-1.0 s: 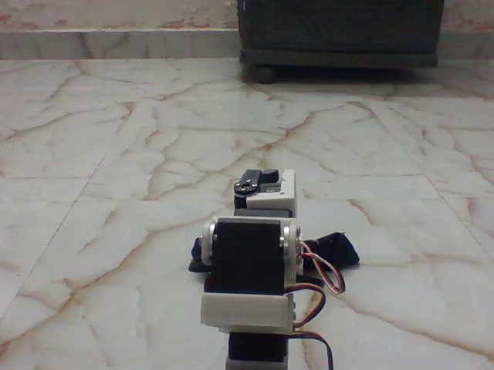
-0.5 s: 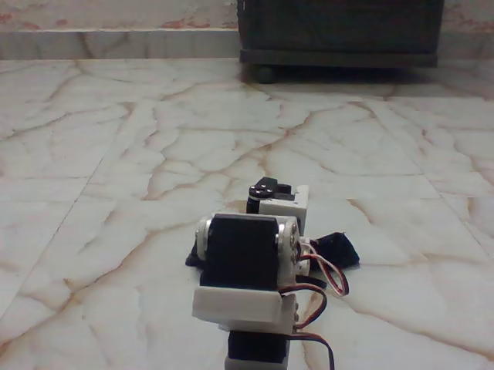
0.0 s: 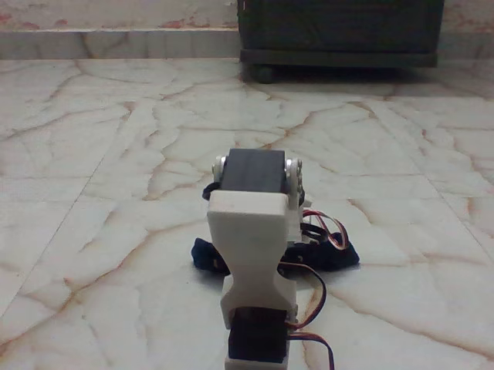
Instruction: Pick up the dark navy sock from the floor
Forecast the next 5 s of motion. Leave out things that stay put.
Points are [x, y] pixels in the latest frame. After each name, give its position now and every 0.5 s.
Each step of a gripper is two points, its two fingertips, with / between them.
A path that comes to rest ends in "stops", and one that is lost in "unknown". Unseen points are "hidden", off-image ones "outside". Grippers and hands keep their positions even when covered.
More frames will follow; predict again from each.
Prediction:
dark navy sock: [276, 256] [276, 256] [276, 256] [276, 256] [276, 257] [280, 259] [289, 261] [302, 250] [310, 223] [305, 197] [293, 183]
gripper: [293, 210]/[293, 210] [291, 226]/[291, 226] [288, 260]/[288, 256] [273, 293]/[274, 286] [272, 299]/[272, 295] [274, 296]/[274, 296] [283, 284]/[283, 284] [296, 266]/[296, 266] [287, 238]/[287, 238] [283, 209]/[283, 209] [279, 193]/[279, 193]

